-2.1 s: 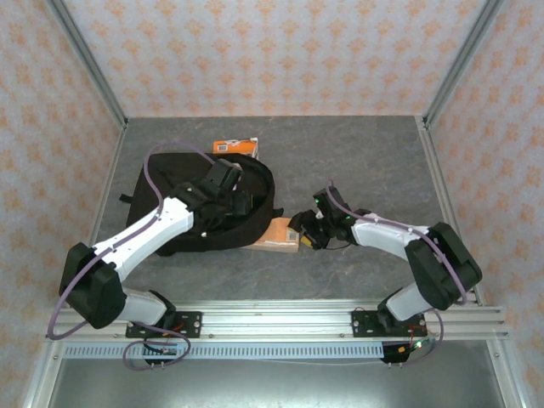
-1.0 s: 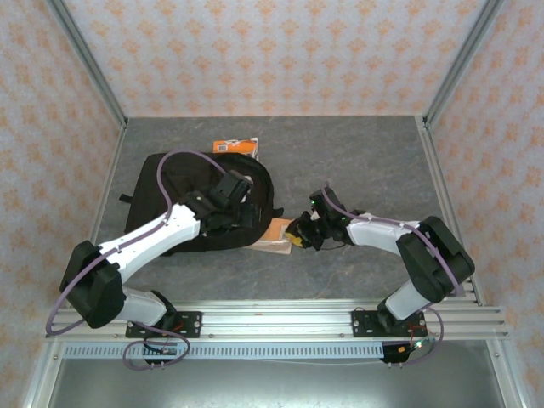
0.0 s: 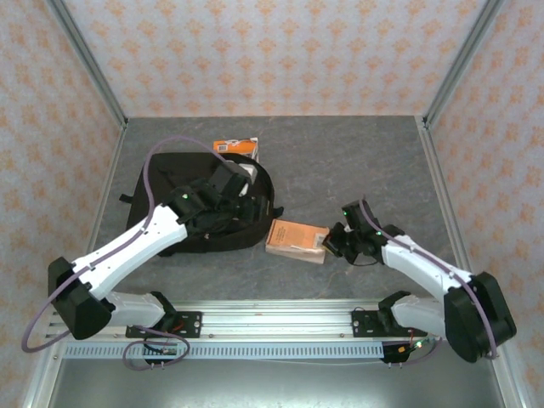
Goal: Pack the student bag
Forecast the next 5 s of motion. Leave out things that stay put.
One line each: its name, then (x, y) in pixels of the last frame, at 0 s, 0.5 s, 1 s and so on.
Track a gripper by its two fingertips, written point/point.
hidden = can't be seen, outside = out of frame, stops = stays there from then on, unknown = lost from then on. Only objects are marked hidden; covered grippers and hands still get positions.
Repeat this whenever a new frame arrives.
pale orange paperback book: (297, 241) (302, 256) (303, 253) (308, 255) (316, 257) (318, 256) (320, 255) (323, 254) (318, 241) (314, 229) (313, 226)
robot's left gripper: (243, 202)/(263, 206) (269, 236)/(288, 240) (260, 254)/(281, 250) (276, 252)/(296, 245) (289, 245)/(310, 244) (274, 250)/(294, 244) (291, 250)/(305, 245) (302, 241)/(304, 240) (303, 222)/(305, 222) (293, 210)/(294, 210) (272, 212)/(293, 206)
robot's right gripper: (325, 245)/(325, 245) (326, 264)/(330, 267) (319, 225)/(343, 235) (306, 228)/(326, 239) (319, 233)/(338, 245) (327, 244)/(345, 255) (331, 247)/(344, 256) (332, 247)/(344, 256) (329, 230)/(349, 244) (313, 217)/(320, 226) (316, 216)/(318, 218)

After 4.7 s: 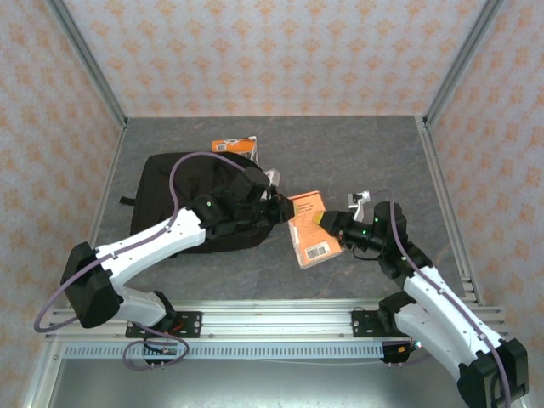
pale orange paperback book: (314, 229) (312, 223) (310, 216) (309, 210) (295, 195) (282, 179) (286, 178) (295, 181) (321, 195) (325, 203) (328, 210)
robot's left gripper: (290, 211)/(294, 210) (278, 215)/(298, 205) (294, 202)/(304, 193) (295, 193)/(297, 191) (259, 166)/(260, 164) (265, 169)/(267, 166) (269, 168)/(271, 165) (271, 171)/(272, 167) (242, 178)/(262, 174) (251, 201)/(269, 206) (252, 209)/(271, 216)
robot's right gripper: (315, 218)/(317, 221) (317, 207)/(318, 210) (318, 202)/(318, 205) (324, 199)/(325, 209) (336, 192)/(335, 206) (309, 180)/(307, 194) (303, 180)/(301, 190) (305, 186)/(305, 189) (330, 204)/(332, 207) (336, 211)/(339, 214) (334, 214)/(338, 216)

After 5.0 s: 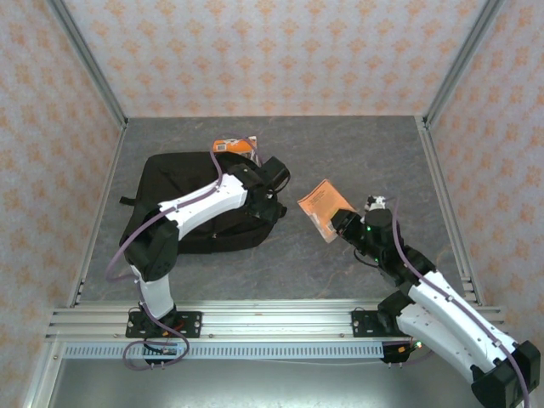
black backpack: (202, 202) (202, 202) (202, 202) (202, 202) (203, 202) (204, 202) (204, 202) (207, 207) (214, 218) (213, 221) (212, 223)
pale orange paperback book: (328, 210) (325, 212) (325, 211) (317, 205) (313, 202) (315, 205) (315, 205) (308, 200) (288, 188) (267, 200) (254, 206)
robot's left gripper: (252, 209)/(271, 216) (253, 214)/(261, 218) (252, 205)/(252, 205) (243, 198)/(256, 202) (249, 202)/(273, 204) (249, 203)/(261, 206) (252, 201)/(252, 201) (237, 182)/(237, 182) (222, 190)/(222, 190) (217, 196)/(233, 199) (209, 184)/(238, 187)
robot's right gripper: (335, 214)/(338, 216) (332, 215)/(335, 217) (332, 214)/(335, 217) (318, 201)/(322, 203) (322, 204)/(326, 206) (322, 206)/(326, 207) (323, 205)/(327, 207) (324, 204)/(328, 206) (302, 188)/(305, 190) (259, 205)/(262, 208) (259, 201)/(262, 204)

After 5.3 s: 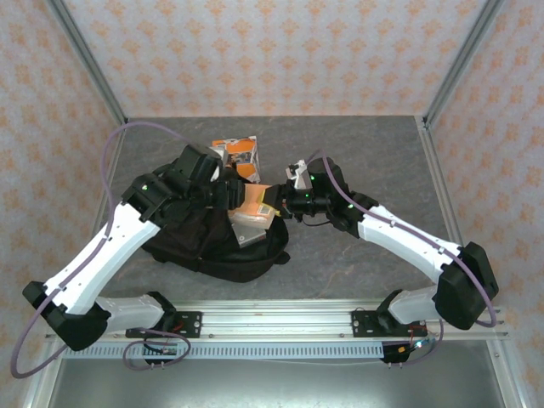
black backpack: (212, 223) (212, 223) (212, 224) (212, 223) (199, 221) (183, 222) (166, 238) (171, 235) stops
pale orange paperback book: (253, 206) (251, 211) (248, 217) (230, 210) (213, 210) (201, 212) hidden hidden hidden hidden hidden
grey book: (245, 224) (245, 224) (245, 224) (243, 224) (237, 224) (225, 227) (194, 242) (205, 235) stops
robot's left gripper: (215, 189)/(239, 191) (222, 191)/(222, 191) (213, 190)/(214, 190) (211, 187)/(212, 187) (201, 181)/(201, 181) (147, 177)/(147, 177) (142, 182)/(142, 182) (179, 187)/(179, 187) stops
robot's right gripper: (259, 200)/(262, 203) (264, 202)/(267, 205) (261, 214)/(263, 217) (239, 206)/(242, 209) (200, 197)/(218, 209) (222, 174)/(244, 181) (250, 147)/(269, 156) (251, 150)/(268, 154) (251, 153)/(260, 155) (254, 156)/(254, 156) (263, 164)/(263, 164)

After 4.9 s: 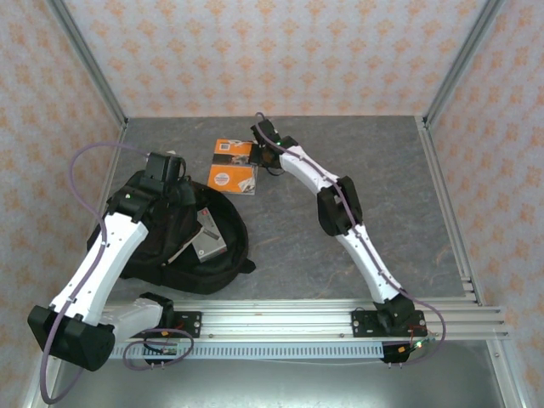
black backpack: (171, 235) (171, 235) (179, 224) (179, 221) stops
bright orange workbook with photo stripe: (234, 167) (262, 184) (289, 191) (286, 189) (284, 187) (281, 185) (279, 184) (275, 183) (280, 183) (291, 184) (302, 184)
grey book: (205, 235) (205, 235) (210, 223) (213, 218) (216, 214) (218, 210) (218, 210) (218, 210) hidden hidden hidden
robot's left gripper: (182, 189)/(182, 189) (183, 189)/(183, 189) (190, 177)/(190, 177) (218, 169)/(218, 169) (223, 173)/(223, 173) (222, 172)/(222, 172) (223, 172)/(223, 172) (224, 172)/(224, 172) (224, 172)/(224, 172) (225, 173)/(226, 173) (221, 167)/(235, 166)
robot's right gripper: (258, 160)/(258, 160) (290, 181)/(290, 181) (316, 184)/(316, 184) (291, 176)/(295, 179) (290, 174)/(299, 180) (301, 164)/(315, 169) (295, 167)/(306, 170) (291, 170)/(297, 174) (284, 176)/(289, 181) (283, 177)/(284, 178) (314, 176)/(315, 177)

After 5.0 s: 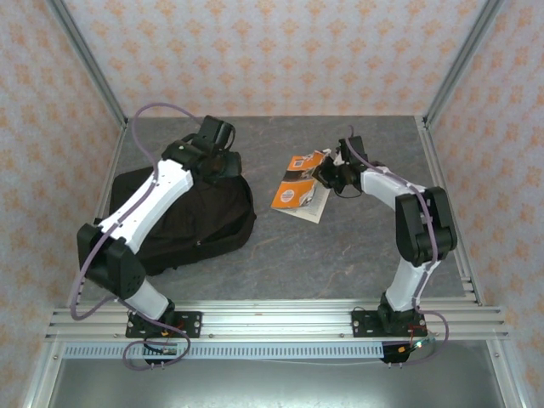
bright orange workbook with photo stripe: (302, 184) (292, 164) (283, 162) (275, 158) (269, 159) (248, 159) (220, 153) (214, 158) (223, 159) (298, 162) (326, 183)
robot's left gripper: (221, 167)/(235, 165) (219, 163)/(248, 158) (255, 164)/(275, 154) (253, 156)/(265, 140) (259, 142)/(259, 140) (229, 156)/(230, 154) (207, 147)/(207, 145) (202, 157)/(203, 155) (207, 161)/(207, 159) (209, 160)/(223, 150) (236, 199)/(249, 193)
robot's right gripper: (314, 176)/(315, 177) (307, 155)/(308, 156) (295, 153)/(296, 154) (293, 149)/(294, 150) (291, 155)/(291, 156) (299, 156)/(310, 175) (257, 169)/(258, 193) (238, 157)/(236, 168) (245, 164)/(245, 166) (315, 161)/(316, 162) (342, 186)/(344, 187)

